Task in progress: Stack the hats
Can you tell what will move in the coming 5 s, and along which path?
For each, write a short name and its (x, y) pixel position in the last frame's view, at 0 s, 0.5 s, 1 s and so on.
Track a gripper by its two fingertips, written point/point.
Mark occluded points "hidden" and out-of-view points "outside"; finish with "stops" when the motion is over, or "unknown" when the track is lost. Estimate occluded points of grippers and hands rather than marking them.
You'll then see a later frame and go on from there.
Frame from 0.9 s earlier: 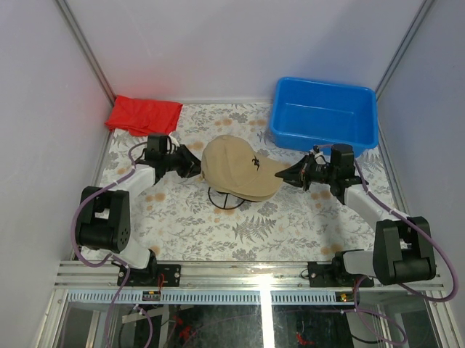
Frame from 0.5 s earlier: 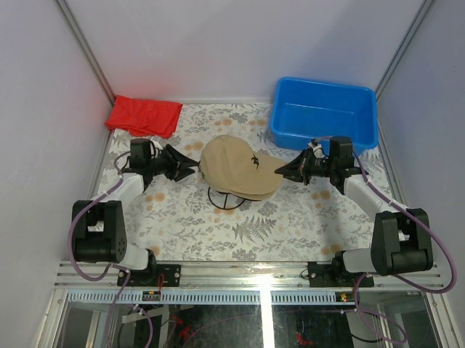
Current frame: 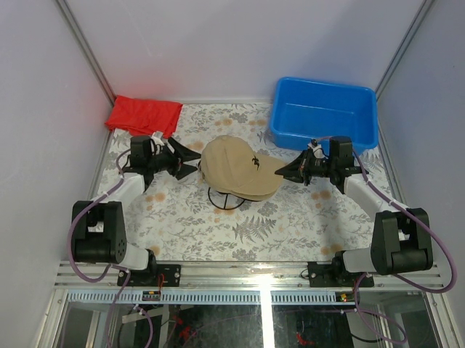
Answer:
robot's left gripper: (198, 167)/(203, 155) (208, 169)/(210, 166) (209, 169)/(210, 168) (208, 170)/(210, 167) (201, 169)/(206, 160) (174, 149)/(186, 134) (138, 169)/(161, 157) (142, 192)/(165, 185) (135, 193)/(159, 185) (129, 194)/(151, 181) (131, 199)/(155, 190)
robot's right gripper: (276, 174)/(276, 174) (276, 173)/(276, 173) (275, 178)/(275, 178) (276, 178)/(277, 180) (281, 175)/(289, 183) (297, 164)/(318, 172) (311, 167)/(336, 173) (308, 168)/(332, 174) (296, 182)/(317, 185) (294, 180)/(316, 183) (296, 186)/(318, 188)

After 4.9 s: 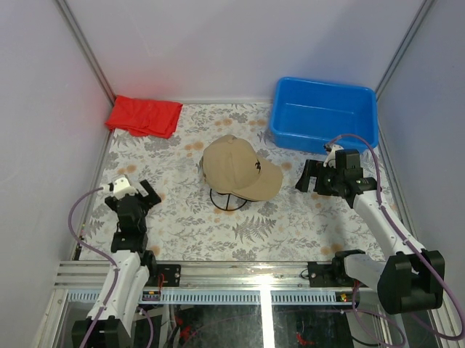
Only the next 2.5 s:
robot's left gripper: (129, 198)/(152, 187) (130, 184)/(156, 179) (136, 188)/(160, 183) stops
robot's right gripper: (296, 186)/(318, 189) (299, 192)/(320, 191) (328, 189)/(354, 192) (326, 190)/(352, 193) (327, 188)/(352, 191) (322, 189)/(347, 190)

